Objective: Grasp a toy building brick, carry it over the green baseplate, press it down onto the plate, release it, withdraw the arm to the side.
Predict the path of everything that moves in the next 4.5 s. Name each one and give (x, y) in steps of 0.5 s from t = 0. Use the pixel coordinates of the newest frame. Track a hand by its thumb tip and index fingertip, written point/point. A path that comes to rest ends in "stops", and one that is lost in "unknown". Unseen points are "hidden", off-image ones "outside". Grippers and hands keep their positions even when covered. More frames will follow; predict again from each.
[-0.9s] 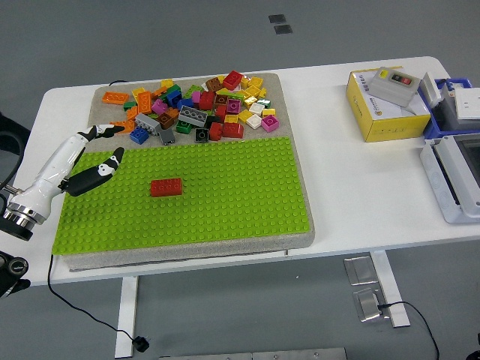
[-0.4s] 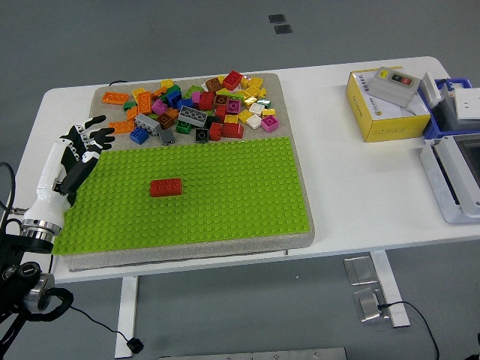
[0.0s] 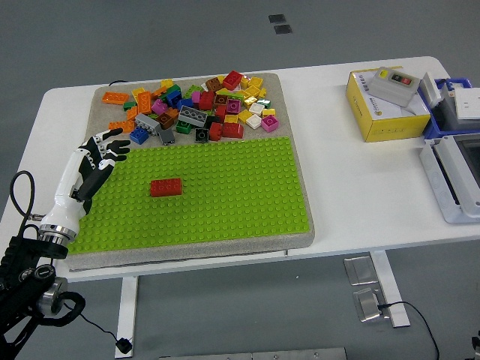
left robot hand: (114, 149)/(122, 130) (115, 142)/(121, 130) (122, 140)/(131, 137) (122, 139)/(124, 131) (108, 128)/(105, 112) (89, 110)/(80, 85) outside (50, 113)/(44, 100) (68, 161)/(67, 147) (87, 178)/(88, 163)

